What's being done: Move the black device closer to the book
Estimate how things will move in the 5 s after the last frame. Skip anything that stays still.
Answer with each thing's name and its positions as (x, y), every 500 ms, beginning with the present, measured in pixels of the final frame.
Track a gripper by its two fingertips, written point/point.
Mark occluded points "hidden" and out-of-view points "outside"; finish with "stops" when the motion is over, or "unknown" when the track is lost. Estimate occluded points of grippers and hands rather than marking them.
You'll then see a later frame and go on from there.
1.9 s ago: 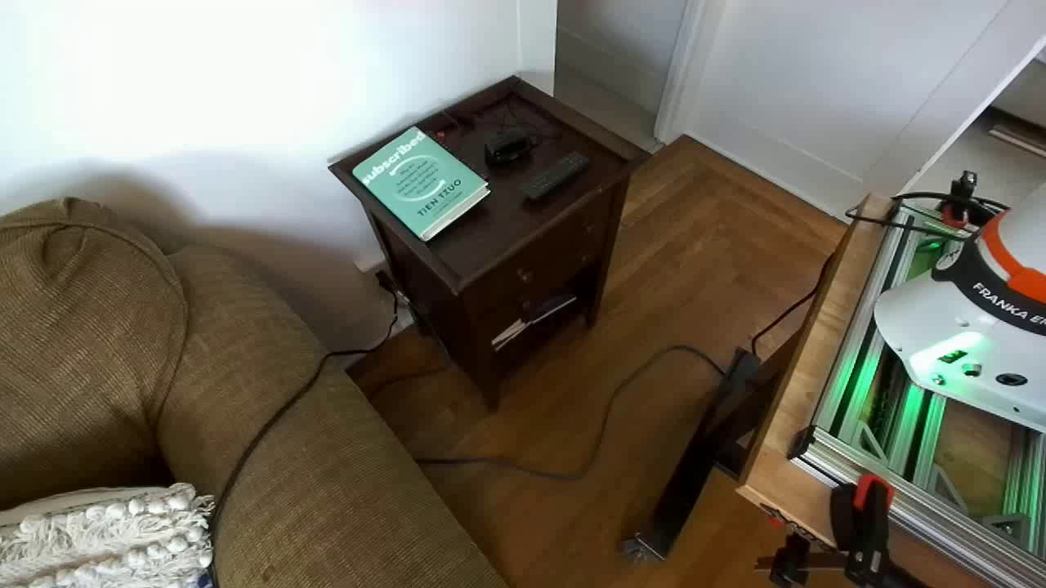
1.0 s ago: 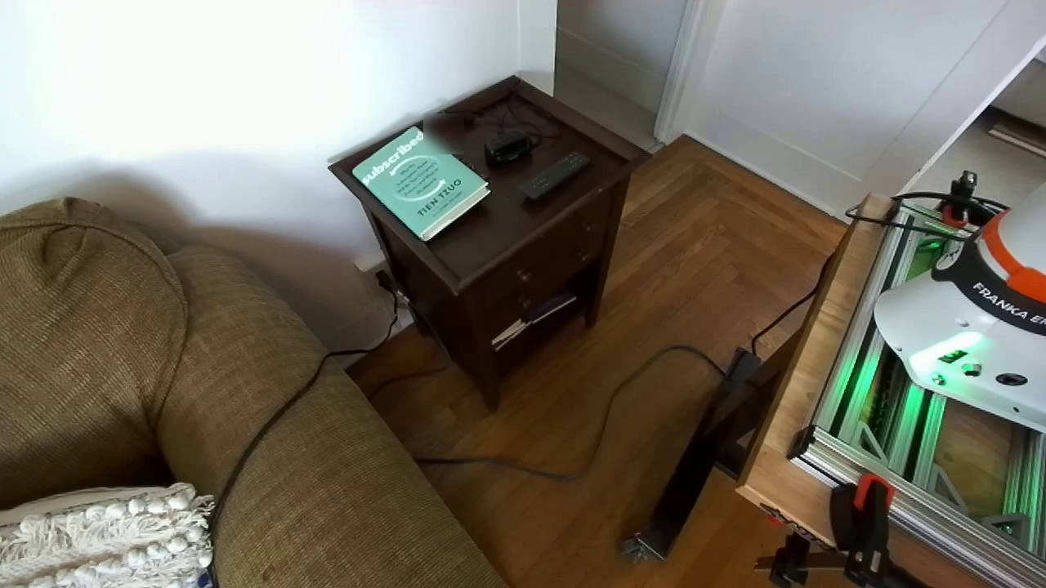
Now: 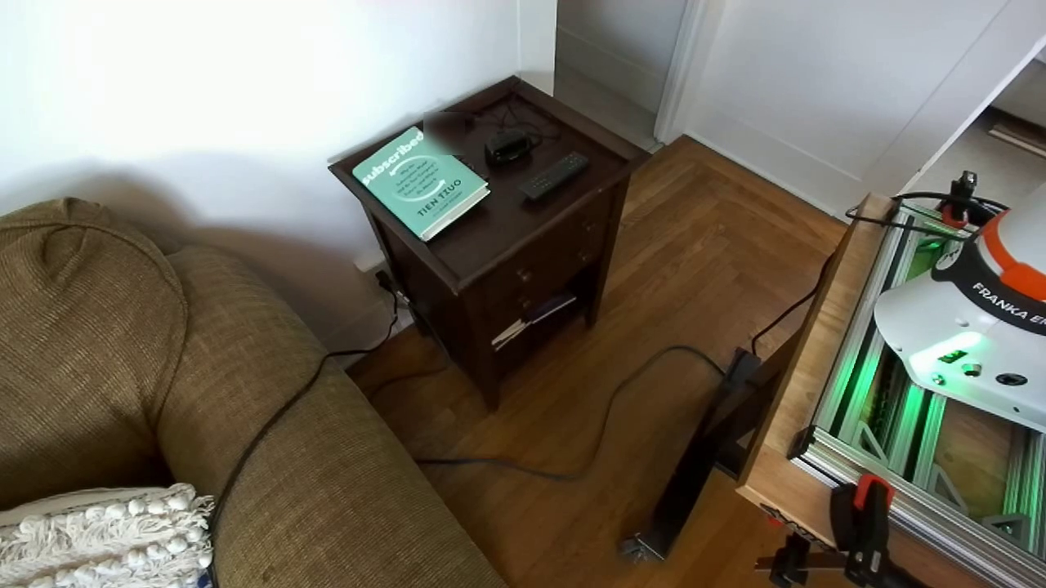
gripper: outside outside (561, 4)/(521, 22) (556, 13)/(515, 30) (556, 12)/(514, 29) (545, 39)/(508, 53) (523, 74)/(510, 80) (513, 94)/(513, 94) (511, 107)/(511, 107) (508, 115)/(508, 115) (504, 121)/(503, 121)

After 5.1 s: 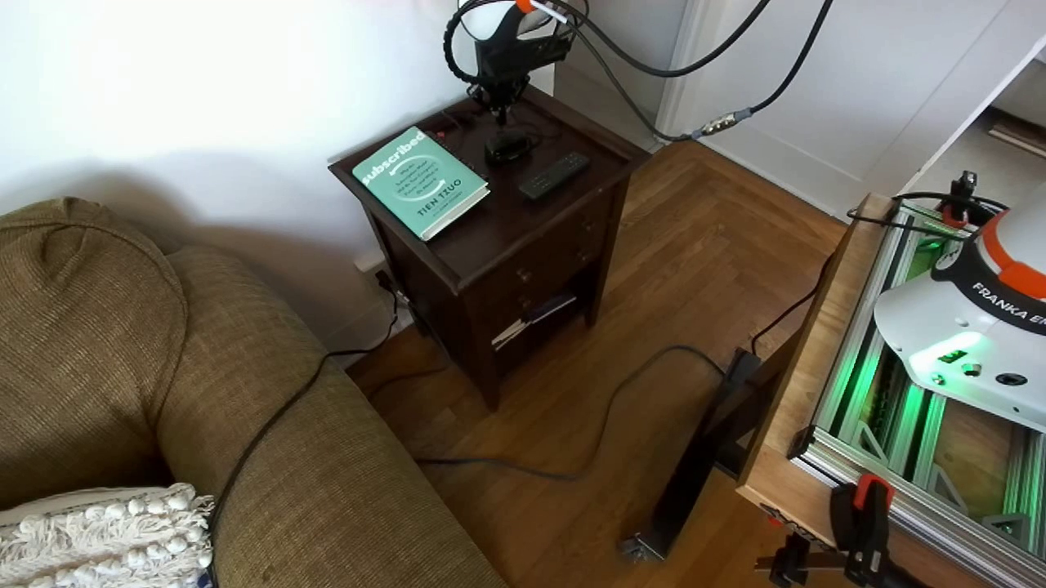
gripper: (503, 121)/(503, 121) (504, 124)/(504, 124) (506, 124)/(506, 124) (504, 123)/(504, 124) (503, 126)/(503, 126) (504, 127)/(504, 127) (499, 134)/(499, 134) (489, 144)/(489, 144) (487, 146)/(487, 146) (485, 140)/(485, 140) (490, 120)/(482, 123)

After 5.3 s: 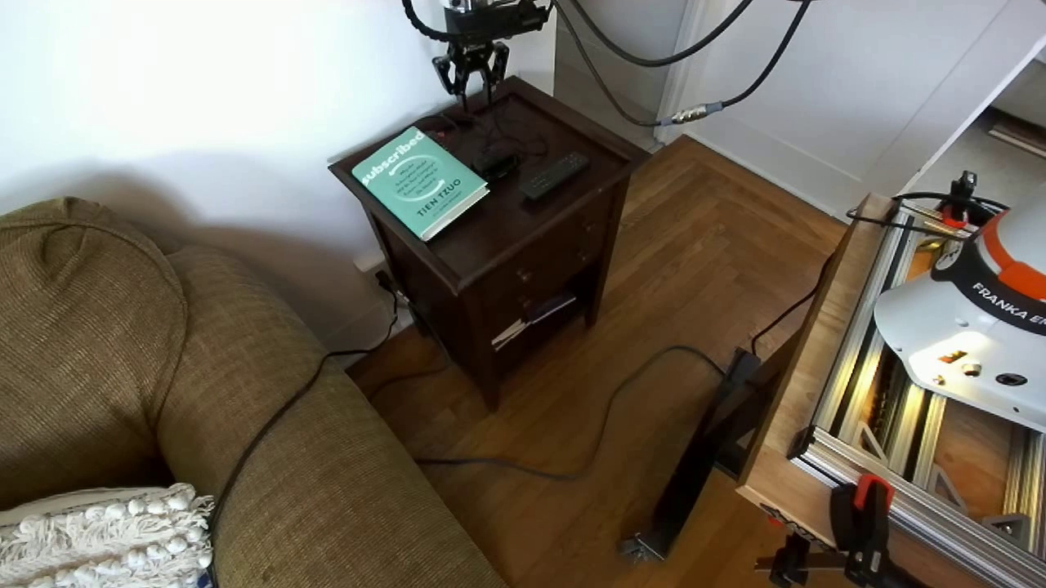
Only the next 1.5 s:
gripper: (489, 102)/(467, 109) (496, 70)/(458, 84) (526, 39)/(496, 57) (570, 27)/(542, 43)

